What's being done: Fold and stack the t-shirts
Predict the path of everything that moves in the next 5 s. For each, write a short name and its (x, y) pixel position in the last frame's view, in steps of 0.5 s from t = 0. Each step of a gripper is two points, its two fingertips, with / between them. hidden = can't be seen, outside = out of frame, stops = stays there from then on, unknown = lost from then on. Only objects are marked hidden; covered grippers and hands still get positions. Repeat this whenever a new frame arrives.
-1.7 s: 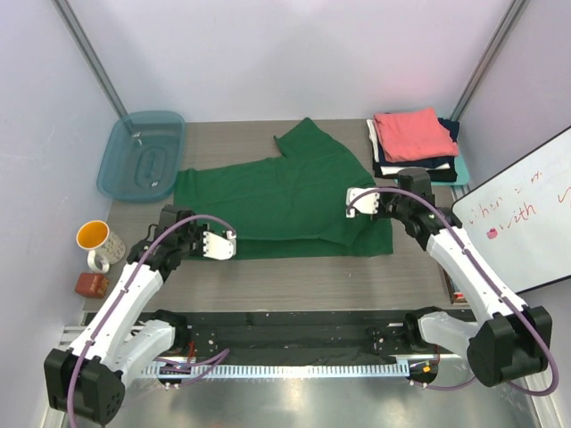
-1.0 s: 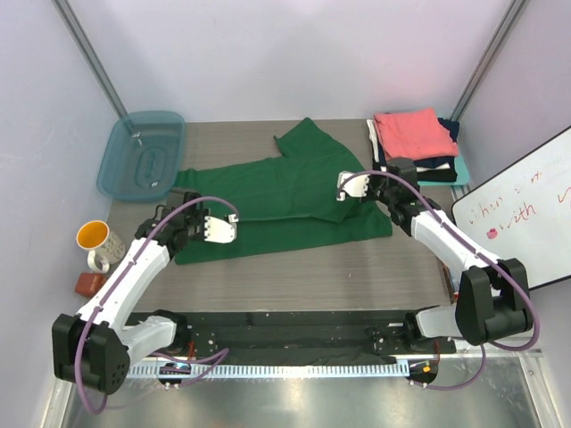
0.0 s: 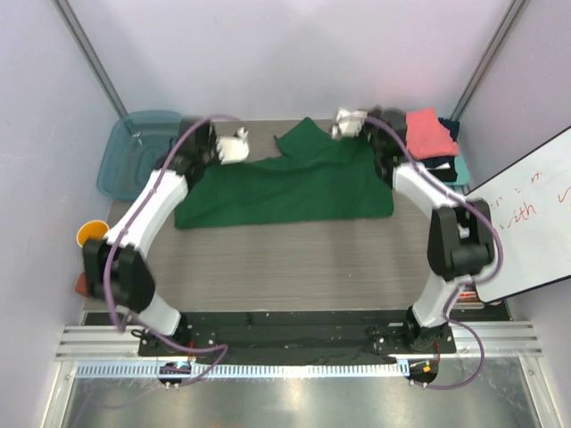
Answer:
green t-shirt: (290, 182) (287, 173) (285, 163) (283, 184) (285, 202) (285, 201) (283, 199) (279, 197) stops
robot's left gripper: (194, 147)/(194, 147) (190, 12)/(190, 12) (203, 174)/(203, 174) (194, 253)/(194, 253) (192, 272)/(192, 272) (191, 269)/(191, 269) (182, 262)/(182, 262) (182, 258)/(182, 258) (186, 241)/(186, 241) (185, 229)/(185, 229) (186, 225)/(186, 225)
robot's right gripper: (378, 106)/(378, 106) outside (390, 141)/(390, 141) (394, 234)/(394, 234) (406, 249)/(406, 249) (409, 254)/(409, 254) (394, 217)/(394, 217) (387, 191)/(387, 191) (380, 178)/(380, 178) (374, 168)/(374, 168) (369, 160)/(369, 160)

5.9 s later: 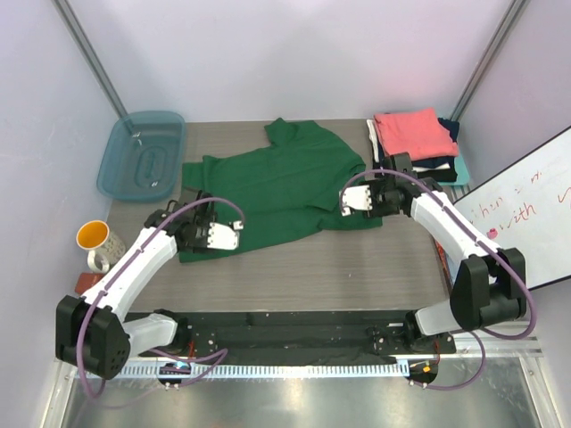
green t-shirt: (279, 192) (279, 192) (279, 192) (279, 192) (279, 192) (280, 195) (285, 203) (285, 225) (287, 229) stops
robot's left gripper: (185, 223)/(182, 243) (190, 254)/(185, 270) (191, 256)/(188, 270) (189, 260)/(189, 260) (189, 259)/(189, 259) (184, 263)/(184, 263) (186, 265)/(186, 265) (181, 292)/(181, 292) (185, 258)/(177, 282) (181, 212)/(181, 212) (180, 192)/(180, 192)
robot's right gripper: (382, 206)/(380, 190) (378, 233)/(375, 218) (373, 229)/(371, 214) (372, 229)/(370, 214) (371, 225)/(370, 222) (379, 226)/(378, 225) (386, 238)/(386, 238) (387, 265)/(387, 264) (390, 264)/(386, 250) (357, 192)/(357, 192) (349, 168)/(349, 168)

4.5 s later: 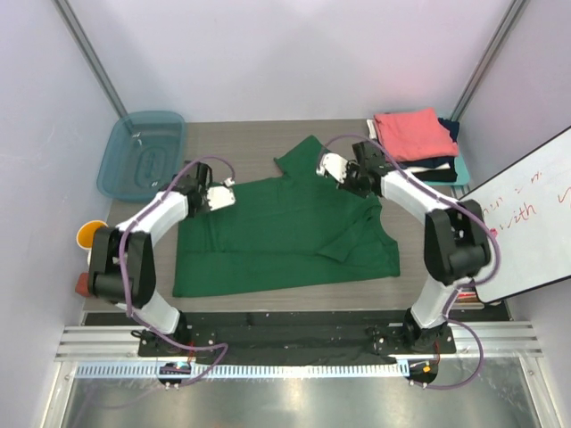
green t-shirt: (287, 229) (287, 229) (287, 229) (288, 226) (294, 221) stops
robot's left gripper: (180, 209)/(180, 209) (181, 192)/(181, 192) (192, 208)/(192, 208) (190, 202)/(190, 202) (187, 203)/(187, 203) (190, 182)/(192, 186) (193, 222)/(195, 232) (194, 224)/(195, 234) (193, 232)/(193, 242) stops
robot's right gripper: (356, 187)/(356, 187) (348, 169)/(348, 169) (342, 174)/(342, 174) (345, 173)/(345, 173) (355, 169)/(355, 169) (358, 175)/(362, 171) (361, 205)/(364, 194) (359, 246)/(356, 231) (348, 255)/(343, 240) (343, 249)/(341, 240) (343, 238)/(343, 236)

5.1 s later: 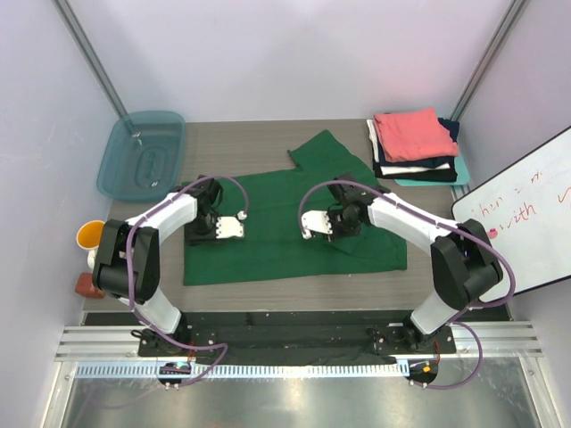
robot's right gripper: (342, 235)/(341, 231) (350, 255)/(348, 248) (349, 259)/(348, 252) (346, 252)/(345, 244) (347, 252)/(346, 250) (344, 239)/(344, 239) (335, 220)/(335, 220) (327, 217)/(324, 195) (354, 198)/(354, 197) (367, 206)/(367, 206) (368, 206)/(368, 206)

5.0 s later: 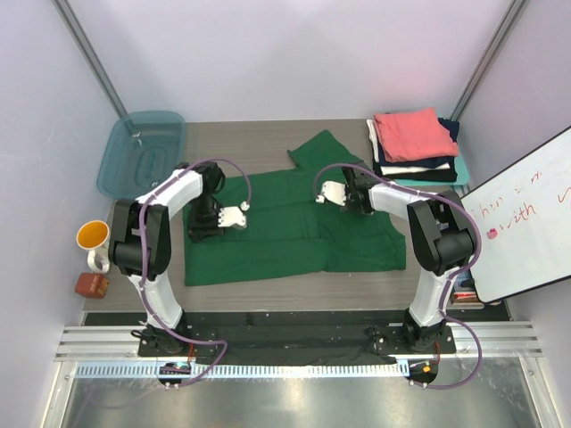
robot's left gripper: (195, 233)/(194, 243) (196, 241)/(195, 250) (195, 248)/(195, 248) (191, 251)/(191, 251) (187, 248)/(187, 248) (184, 247)/(184, 248) (187, 226)/(184, 246) (194, 239)/(194, 239) (198, 255)/(198, 255) (192, 266)/(192, 266) (183, 272)/(183, 272)
robot's right gripper: (368, 206)/(368, 206) (368, 206)/(368, 206) (368, 206)/(368, 206) (368, 206)/(368, 206) (368, 206)/(368, 206) (365, 208)/(367, 197) (369, 209)/(372, 195) (381, 247)/(381, 247) (380, 255)/(380, 255) (384, 269)/(384, 269) (388, 269)/(388, 269)

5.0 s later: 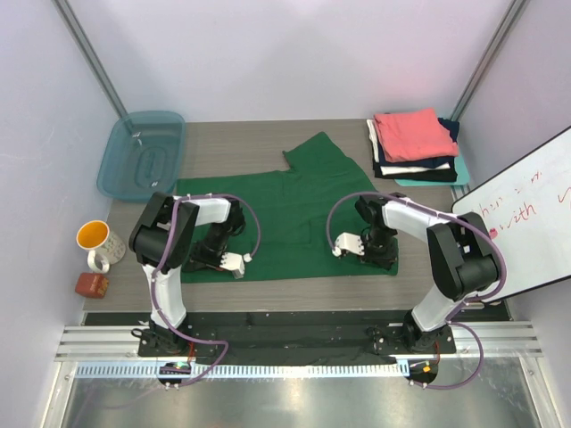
robot's left gripper: (183, 272)/(183, 272) (183, 273)/(183, 273) (184, 280)/(184, 280) (184, 281)/(184, 281) (183, 282)/(183, 282) (194, 235)/(193, 249) (180, 175)/(193, 198) (203, 166)/(200, 188) (191, 157)/(184, 178) (188, 167)/(189, 188) (188, 167)/(191, 188)
robot's right gripper: (388, 269)/(388, 269) (388, 270)/(388, 270) (388, 271)/(388, 271) (388, 273)/(388, 273) (389, 285)/(389, 283) (384, 261)/(383, 245) (348, 155)/(360, 144) (345, 135)/(360, 124) (340, 137)/(355, 127) (324, 151)/(339, 144) (319, 147)/(333, 142)

